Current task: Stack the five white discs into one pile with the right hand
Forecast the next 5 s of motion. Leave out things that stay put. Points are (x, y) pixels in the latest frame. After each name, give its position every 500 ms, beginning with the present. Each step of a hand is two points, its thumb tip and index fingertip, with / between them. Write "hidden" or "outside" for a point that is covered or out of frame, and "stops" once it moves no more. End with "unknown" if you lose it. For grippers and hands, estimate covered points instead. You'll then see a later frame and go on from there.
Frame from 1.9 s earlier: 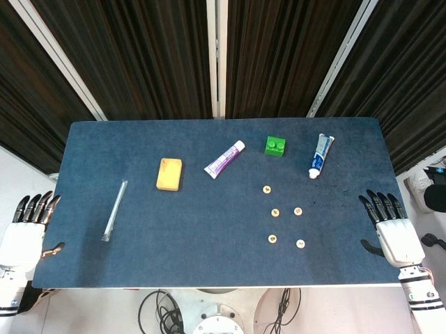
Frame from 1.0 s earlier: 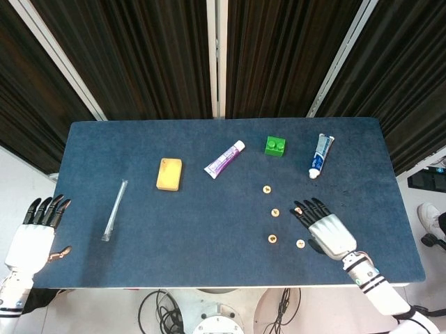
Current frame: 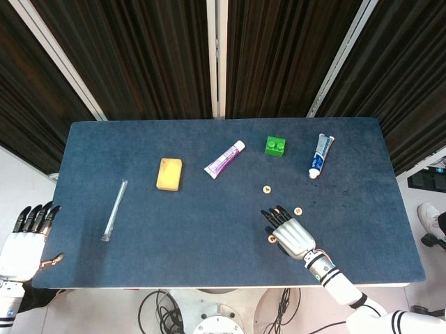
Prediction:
white disc: (272, 239) (272, 239) (272, 237) (275, 221) (276, 213) stops
right robot hand: (277, 244)/(267, 230) (275, 243)/(266, 232) (274, 241)/(267, 231) (276, 225)/(269, 215) (279, 217)/(272, 207) (278, 217)/(272, 207) (277, 216)/(272, 207) (278, 217)/(269, 202) (284, 218)/(274, 202) (286, 218)/(277, 204) (284, 208)/(276, 194)

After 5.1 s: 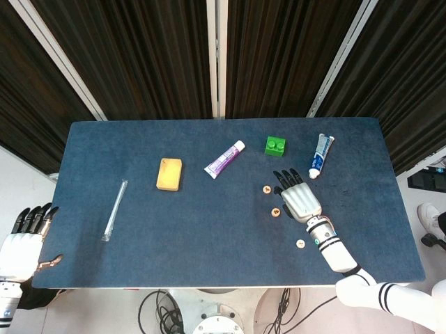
white disc: (267, 189) (267, 189) (267, 189) (267, 189) (267, 189) (275, 195) (280, 212) stops
right robot hand: (284, 206)/(275, 191) (276, 193)/(269, 175) (270, 193)/(265, 180) (269, 193)/(264, 183) (269, 193)/(265, 184) (278, 200)/(272, 190) (283, 216)/(277, 206) (279, 215)/(273, 206) (279, 215)/(272, 206) (281, 216)/(272, 203) (288, 216)/(278, 200)

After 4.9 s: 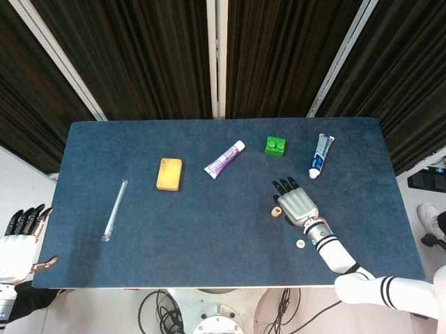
white disc: hidden (298, 211) (298, 211) (298, 211) (295, 209) (285, 209) (279, 210) stops
right robot hand: (285, 216)/(275, 200) (298, 216)/(290, 200) (300, 216)/(293, 202) (300, 216)/(295, 206) (297, 213)/(293, 203) (288, 214)/(282, 204) (282, 214)/(276, 205) (281, 214)/(275, 205) (280, 214)/(275, 205) (281, 214)/(274, 202) (298, 234)/(290, 220)

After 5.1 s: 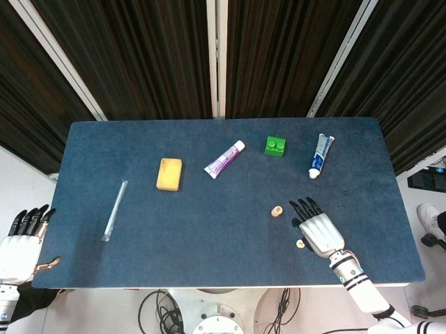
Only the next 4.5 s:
white disc: (300, 244) (300, 244) (300, 244) (301, 244) (295, 229) (282, 208) stops
left robot hand: (60, 257)/(55, 209) (58, 260)/(53, 211) (57, 261)/(51, 213) (57, 262)/(51, 213) (54, 265)/(50, 216) (51, 264)/(45, 216) stops
right robot hand: (302, 239)/(294, 224) (304, 248)/(295, 232) (303, 250)/(296, 237) (303, 249)/(298, 239) (297, 234)/(292, 223) (284, 213)/(279, 202) (279, 213)/(274, 202) (281, 214)/(275, 204) (282, 214)/(275, 203) (288, 214)/(281, 200)

